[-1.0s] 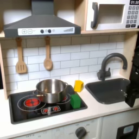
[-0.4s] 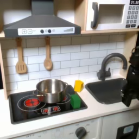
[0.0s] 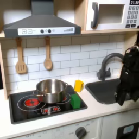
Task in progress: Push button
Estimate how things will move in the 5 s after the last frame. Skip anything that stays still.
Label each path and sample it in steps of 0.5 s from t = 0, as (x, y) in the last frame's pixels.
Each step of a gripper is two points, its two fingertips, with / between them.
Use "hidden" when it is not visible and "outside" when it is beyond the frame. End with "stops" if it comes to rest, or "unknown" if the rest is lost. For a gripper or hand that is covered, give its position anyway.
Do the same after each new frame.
gripper: (119, 104)/(131, 100) (108, 100)/(119, 96) (99, 92)/(110, 87) (89, 85)/(100, 81) (80, 77)/(91, 74) (70, 68)/(81, 65) (63, 58)/(74, 56) (59, 51)/(69, 49) (59, 43)/(62, 43) (57, 37)/(57, 37) (51, 34)/(51, 34)

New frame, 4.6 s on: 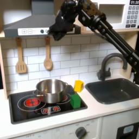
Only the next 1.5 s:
gripper: (55, 37)/(55, 37) (51, 33)/(51, 33) (48, 33)/(48, 33) (47, 32)/(47, 32)

